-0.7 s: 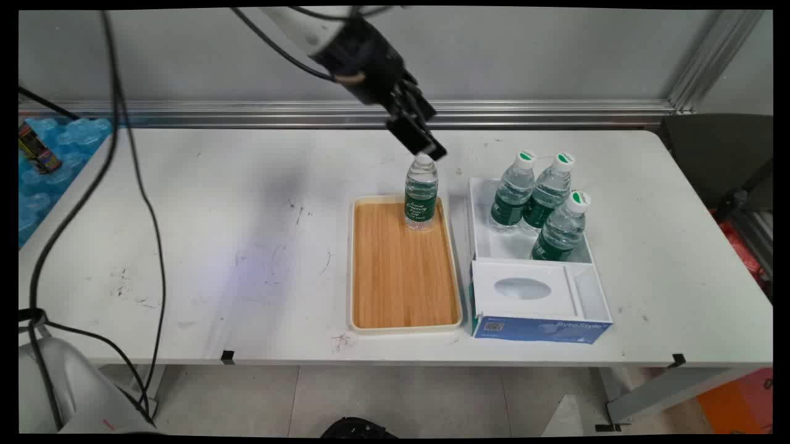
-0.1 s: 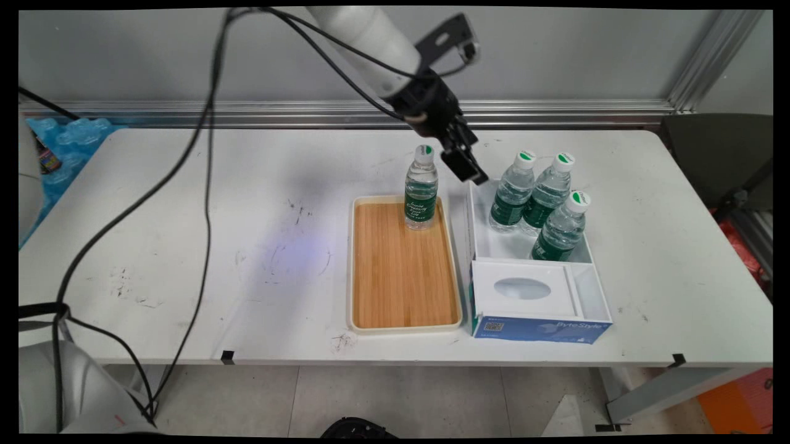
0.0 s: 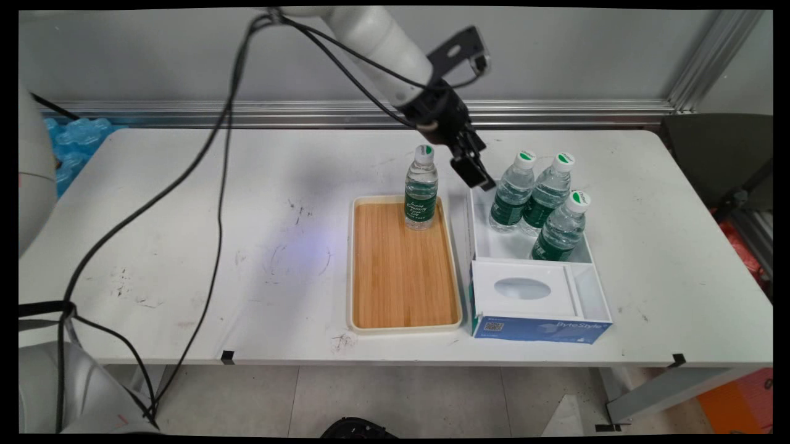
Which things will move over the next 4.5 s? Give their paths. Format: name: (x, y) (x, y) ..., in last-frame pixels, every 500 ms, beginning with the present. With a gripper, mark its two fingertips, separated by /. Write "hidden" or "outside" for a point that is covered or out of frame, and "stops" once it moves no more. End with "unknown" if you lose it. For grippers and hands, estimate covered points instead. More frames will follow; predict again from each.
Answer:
green-label water bottle: (512, 192) (512, 192) (512, 192) (512, 188) (510, 178) (502, 159) (458, 154) (416, 171) (406, 200) (416, 227)
black robot gripper: (489, 186)/(481, 148) (500, 194)/(494, 158) (511, 203)/(506, 168) (515, 200)/(514, 173) (514, 191)/(512, 166) (505, 173)/(504, 146) (460, 169)/(463, 141) (415, 187)/(423, 160) (403, 217)/(415, 190) (415, 245)/(425, 217)

